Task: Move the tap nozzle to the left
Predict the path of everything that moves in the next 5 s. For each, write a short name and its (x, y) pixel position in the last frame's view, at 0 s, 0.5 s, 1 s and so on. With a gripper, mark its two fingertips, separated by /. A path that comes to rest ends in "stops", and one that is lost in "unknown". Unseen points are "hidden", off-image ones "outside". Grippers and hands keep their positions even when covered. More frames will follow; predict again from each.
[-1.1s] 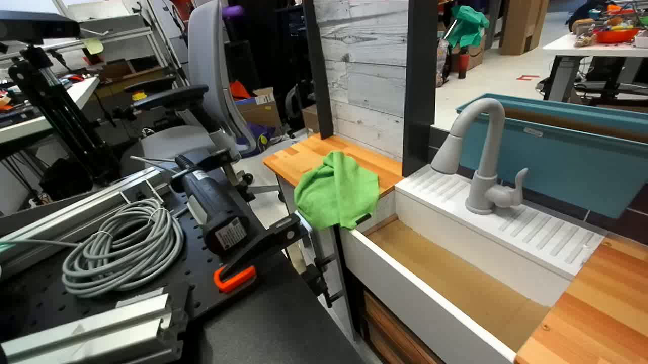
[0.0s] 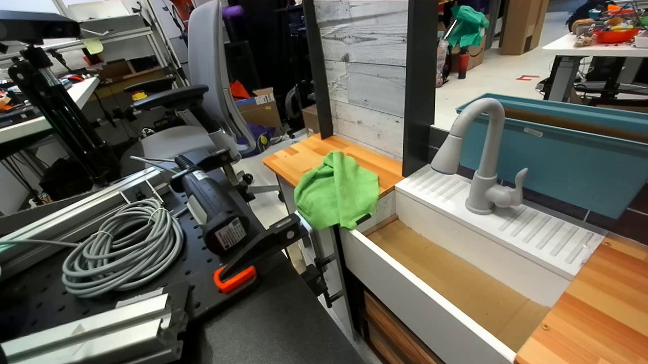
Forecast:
gripper: outside outside outside outside outside outside outside/(397, 9) (457, 26)/(412, 30) (463, 63)/(416, 60) (479, 112)/(431, 99) (488, 138)/(443, 120)

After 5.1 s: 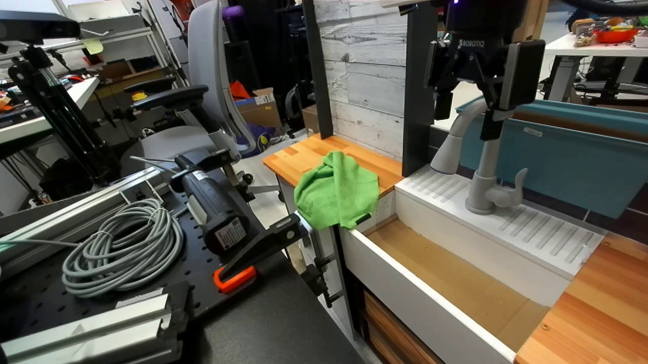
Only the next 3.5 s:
gripper: (488, 140)/(443, 122) (480, 153)/(452, 139) (463, 152)/(451, 145) (449, 146)/(442, 138) (439, 132)/(437, 123) (443, 127)/(444, 117) (446, 126)/(444, 102) (438, 142)/(431, 110)

